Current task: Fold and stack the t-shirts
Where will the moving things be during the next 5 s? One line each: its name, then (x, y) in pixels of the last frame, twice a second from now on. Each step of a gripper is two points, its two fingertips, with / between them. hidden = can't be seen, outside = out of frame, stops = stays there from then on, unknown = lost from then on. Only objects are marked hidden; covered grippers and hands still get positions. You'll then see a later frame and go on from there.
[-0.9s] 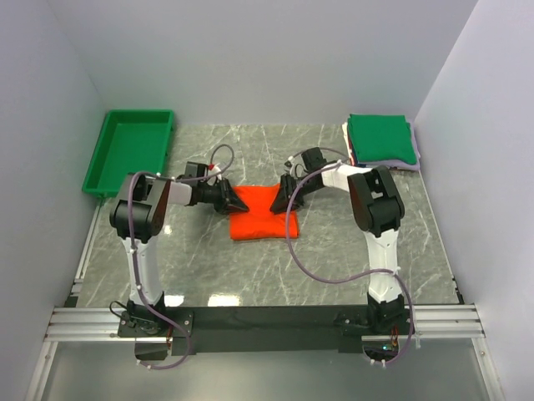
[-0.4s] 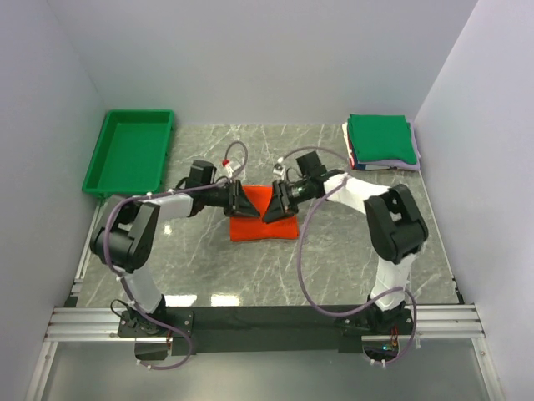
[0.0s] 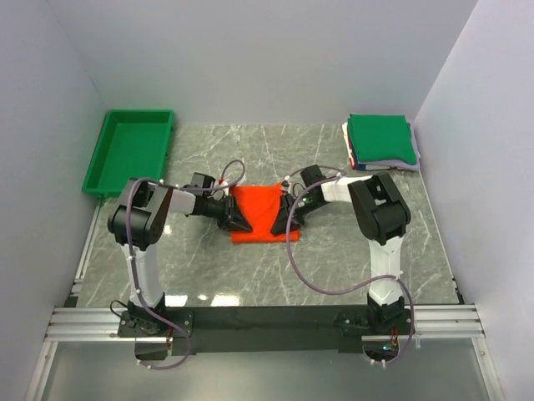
orange folded t-shirt: (264, 213) (262, 214) (263, 213) (263, 212) (263, 212) (263, 212) (262, 209) (261, 206) (262, 206) (275, 192) (310, 161)
robot's left gripper: (250, 229)/(251, 228) (257, 236)/(258, 236) (236, 240)/(238, 239) (254, 207)/(259, 216) (284, 231)/(284, 242) (289, 237)/(289, 240) (288, 223)/(288, 223) (289, 223)/(289, 223) (289, 218)/(289, 218) (277, 189)/(284, 204) (236, 160)/(256, 175)
robot's right gripper: (272, 232)/(274, 234) (272, 237)/(275, 238) (286, 236)/(288, 238) (316, 212)/(326, 214) (318, 211)/(336, 213) (310, 215)/(325, 223) (301, 212)/(313, 227) (281, 200)/(288, 215) (276, 194)/(281, 203) (287, 178)/(287, 178) (329, 135)/(329, 135)

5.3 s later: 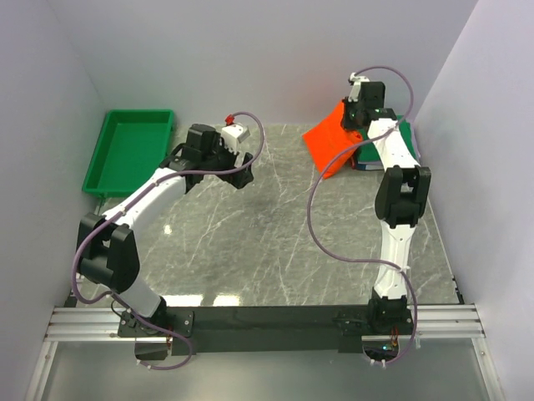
orange folded t-shirt: (333, 140) (341, 138) (348, 121) (357, 113) (372, 117) (379, 127) (381, 131) stops
robot's left gripper: (233, 164)/(253, 178) (233, 165)/(253, 179) (234, 164)/(254, 178) (236, 166)/(255, 180) (237, 166)/(256, 179) (238, 165)/(257, 179) (241, 162)/(259, 176) (234, 158)/(254, 169) (232, 158)/(252, 168) (231, 156)/(251, 166) (205, 159)/(227, 163)
robot's right gripper: (342, 124)/(342, 124) (347, 122)/(347, 122) (352, 102)/(352, 102) (364, 96)/(364, 96) (386, 99)/(386, 99) (394, 116)/(394, 116) (398, 126)/(405, 125) (409, 119)/(424, 118) (404, 129)/(404, 129) (415, 147)/(415, 147) (403, 141)/(427, 145)

